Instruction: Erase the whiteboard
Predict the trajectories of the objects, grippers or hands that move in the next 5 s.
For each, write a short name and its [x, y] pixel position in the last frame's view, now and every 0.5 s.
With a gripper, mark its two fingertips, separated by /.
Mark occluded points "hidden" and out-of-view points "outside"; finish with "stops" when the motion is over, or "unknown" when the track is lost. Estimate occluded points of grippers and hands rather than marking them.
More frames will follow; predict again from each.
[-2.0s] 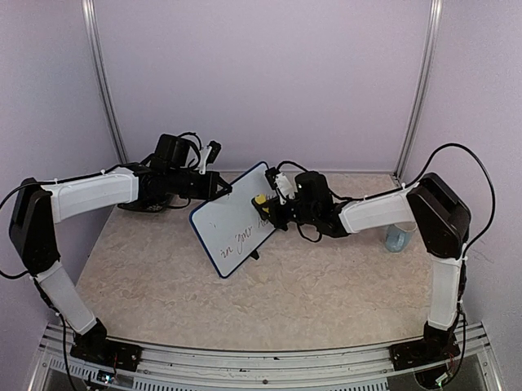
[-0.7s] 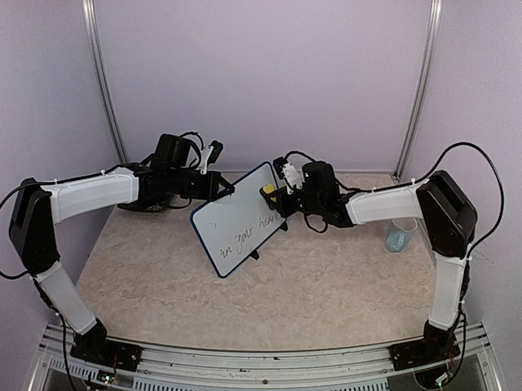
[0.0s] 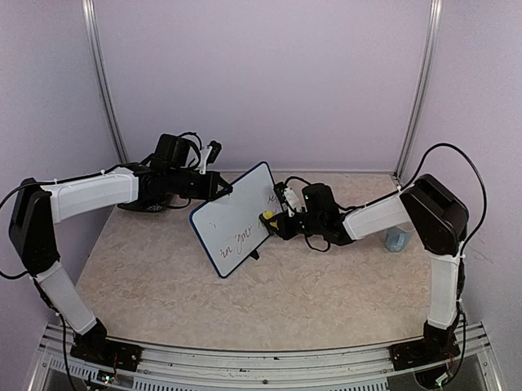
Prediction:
yellow and black eraser: [270, 222] [276, 202] [281, 213] [283, 215] [284, 190] [287, 200] [284, 191] [280, 193] [285, 212] [283, 210] [279, 194]
robot's right gripper: [266, 224]/[270, 222] [272, 192]/[277, 191] [277, 215]/[281, 214] [278, 209]/[283, 207] [279, 191]/[284, 190] [288, 208]/[293, 207] [281, 193]/[286, 191] [276, 194]/[281, 192] [282, 219]/[287, 217] [280, 210]/[285, 208] [276, 196]/[281, 193]

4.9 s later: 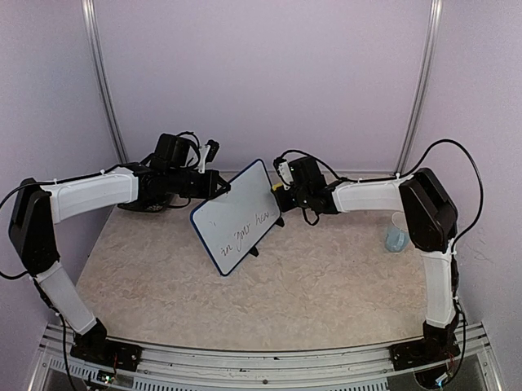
yellow and black eraser: [279, 193] [280, 204] [266, 221] [246, 235] [231, 250] [225, 252] [223, 252] [223, 254] [220, 251] [227, 258] [236, 260]
robot's right gripper: [276, 196]/[281, 193] [275, 206]/[281, 205] [263, 223]/[268, 221] [237, 241]/[241, 239] [230, 253]/[235, 249] [222, 252]/[226, 246] [223, 257]/[228, 252] [225, 261]/[230, 255] [218, 250]/[223, 244] [226, 258]/[231, 253] [236, 261]/[240, 256]

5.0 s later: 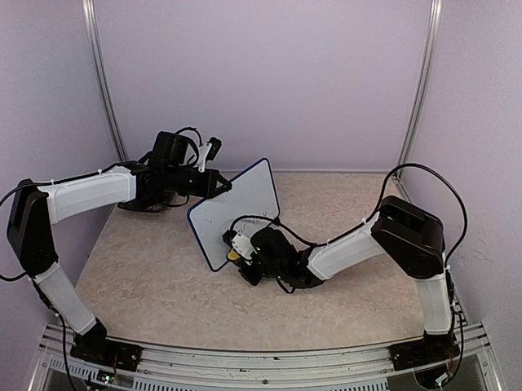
yellow and black eraser: [237, 261] [233, 241] [229, 226] [231, 227] [235, 231] [239, 234] [240, 234] [241, 234] [246, 244] [246, 244] [240, 234]
robot's right gripper: [236, 261]/[241, 255] [233, 244]/[237, 239] [226, 225]/[231, 220] [233, 247]/[237, 242] [235, 254]/[239, 249] [238, 244]/[242, 240] [239, 233]/[244, 228] [240, 235]/[245, 231] [247, 250]/[252, 245] [245, 247]/[250, 243] [238, 234]/[243, 230]

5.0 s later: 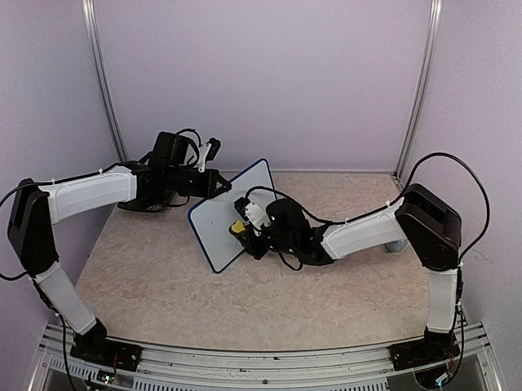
yellow and black eraser: [240, 233] [243, 244] [242, 244] [242, 231] [242, 231] [244, 251] [243, 251] [236, 242] [234, 261] [239, 250] [243, 237]
robot's right gripper: [238, 235]/[243, 231] [241, 247]/[246, 242] [241, 247]/[246, 243] [242, 225]/[247, 221] [240, 242]/[245, 237] [243, 256]/[248, 252] [243, 257]/[248, 253] [231, 233]/[236, 228] [233, 263]/[237, 258] [236, 258]/[241, 253] [244, 235]/[249, 230]

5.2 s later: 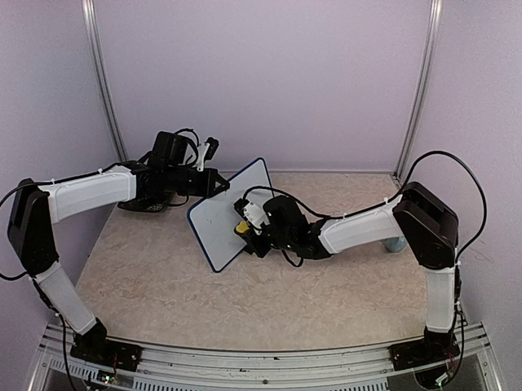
yellow and black eraser: [245, 233] [257, 238] [254, 226] [252, 218] [262, 227] [267, 226] [265, 218] [269, 230] [264, 229] [256, 225] [263, 233]
robot's right gripper: [244, 235]/[249, 230] [256, 240]/[261, 236] [255, 234]/[260, 230] [250, 220]/[255, 216] [262, 230]/[267, 227] [265, 232]/[271, 229] [261, 219]/[266, 217] [267, 233]/[272, 230] [249, 225]/[254, 221] [249, 226]/[254, 222] [265, 234]/[270, 231]

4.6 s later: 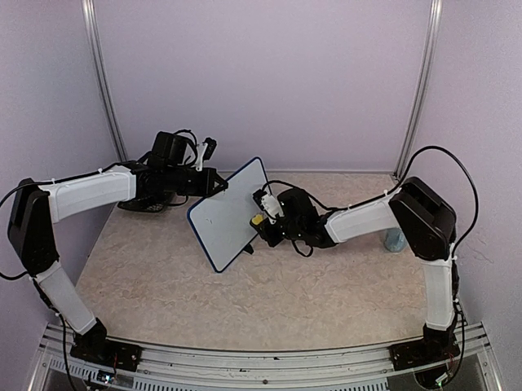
yellow and black eraser: [259, 226] [265, 235] [251, 222] [257, 235] [263, 220] [263, 215] [269, 228] [264, 214] [272, 217] [275, 216] [273, 211]
robot's right gripper: [258, 228]/[263, 224] [263, 237]/[268, 234] [248, 224]/[253, 220] [258, 244]/[263, 240] [261, 225]/[266, 222] [259, 217]/[264, 214] [267, 234]/[272, 230] [261, 214]/[266, 211] [268, 216]/[273, 214] [273, 225]/[278, 222] [269, 214]/[274, 212]

